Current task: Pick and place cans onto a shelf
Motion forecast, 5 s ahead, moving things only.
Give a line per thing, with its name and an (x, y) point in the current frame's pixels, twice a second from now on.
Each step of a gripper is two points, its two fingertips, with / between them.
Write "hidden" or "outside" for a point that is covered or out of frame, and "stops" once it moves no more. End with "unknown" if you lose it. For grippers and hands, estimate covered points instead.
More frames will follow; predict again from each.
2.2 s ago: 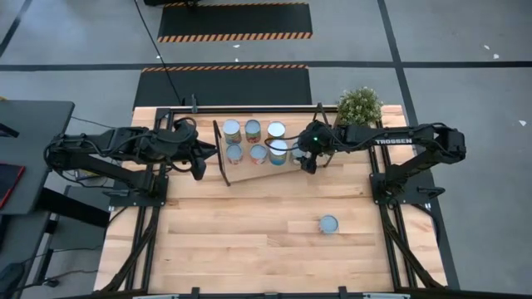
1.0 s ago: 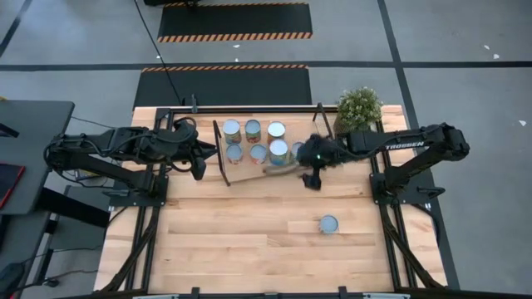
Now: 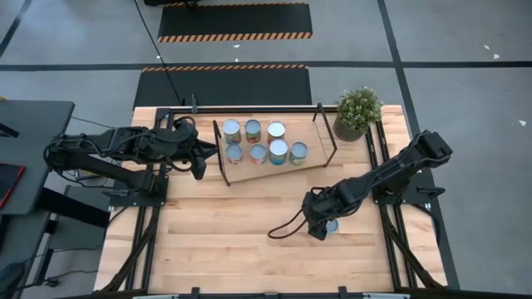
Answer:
small silver-topped can: (328, 224) (328, 224) (328, 224) (328, 224) (327, 222) hidden hidden (301, 139) hidden hidden hidden
robot's left gripper: (217, 146)/(219, 150) (217, 146)/(219, 150) (217, 146)/(219, 149) (217, 146)/(219, 149) (217, 146)/(219, 149) (217, 146)/(219, 149) (217, 146)/(219, 149) (223, 138)/(225, 141) (224, 132)/(226, 135) stops
robot's right gripper: (312, 229)/(319, 211) (316, 231)/(325, 213) (324, 236)/(333, 219) (324, 235)/(333, 219) (323, 232)/(331, 219) (314, 219)/(320, 204) (299, 176)/(304, 161) (299, 147)/(304, 133) (300, 135)/(306, 122) (295, 134)/(301, 121) (307, 138)/(312, 124)

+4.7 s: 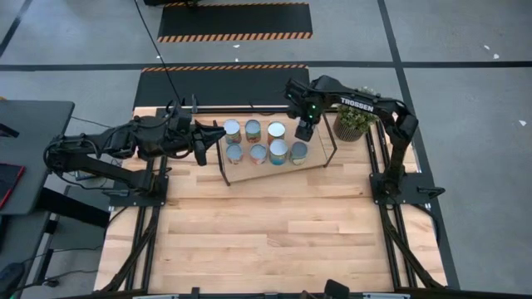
robot's left gripper: (224, 129)/(226, 131) (224, 129)/(226, 132) (225, 131)/(226, 134) (226, 133)/(227, 136) (226, 133)/(227, 136) (226, 133)/(227, 136) (226, 133)/(227, 136) (225, 133)/(227, 136) (225, 133)/(227, 136) (229, 137)/(232, 139) (239, 130)/(241, 130)
robot's right gripper: (301, 136)/(307, 123) (310, 137)/(313, 123) (317, 145)/(317, 129) (315, 166)/(315, 150) (317, 172)/(316, 157) (314, 163)/(313, 148) (311, 159)/(310, 143) (313, 159)/(313, 141) (314, 157)/(315, 138) (301, 152)/(306, 134) (295, 144)/(301, 126)

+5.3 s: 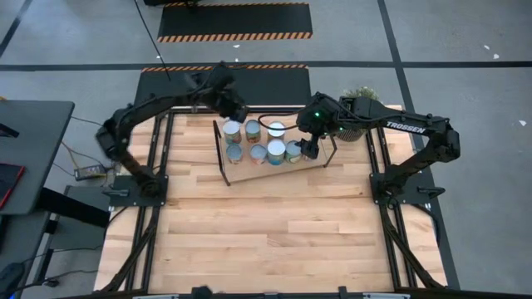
robot's left gripper: (242, 117)/(245, 118) (235, 112)/(238, 114) (232, 115)/(234, 117) (232, 121)/(234, 124) (231, 125)/(233, 128) (239, 107)/(241, 110) (249, 119)/(250, 120) (248, 128)/(248, 129) (243, 125)/(243, 127) (249, 114)/(250, 114) (253, 128)/(253, 128)
robot's right gripper: (295, 145)/(301, 127) (295, 145)/(300, 127) (295, 143)/(301, 126) (295, 144)/(300, 127) (294, 146)/(300, 128) (292, 145)/(298, 127) (292, 145)/(298, 127) (292, 145)/(298, 128) (294, 143)/(302, 126) (302, 149)/(310, 133) (314, 161)/(318, 148)

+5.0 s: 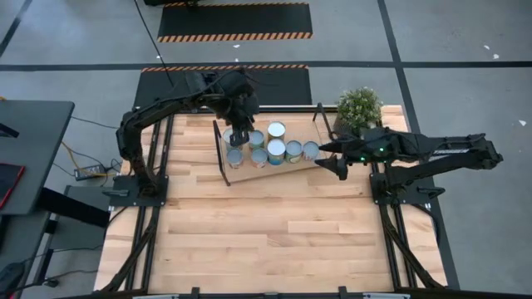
robot's left gripper: (253, 128)/(253, 128) (253, 156)/(253, 156) (242, 165)/(242, 165) (218, 142)/(218, 142) (209, 156)/(209, 156) (204, 165)/(204, 165) (200, 157)/(200, 157) (203, 165)/(203, 165) (206, 177)/(206, 177) stops
robot's right gripper: (314, 161)/(318, 148) (330, 161)/(331, 152) (340, 157)/(336, 150) (339, 160)/(335, 156) (334, 160)/(332, 157) (334, 156)/(336, 148) (336, 149)/(341, 138) (329, 163)/(334, 148) stops

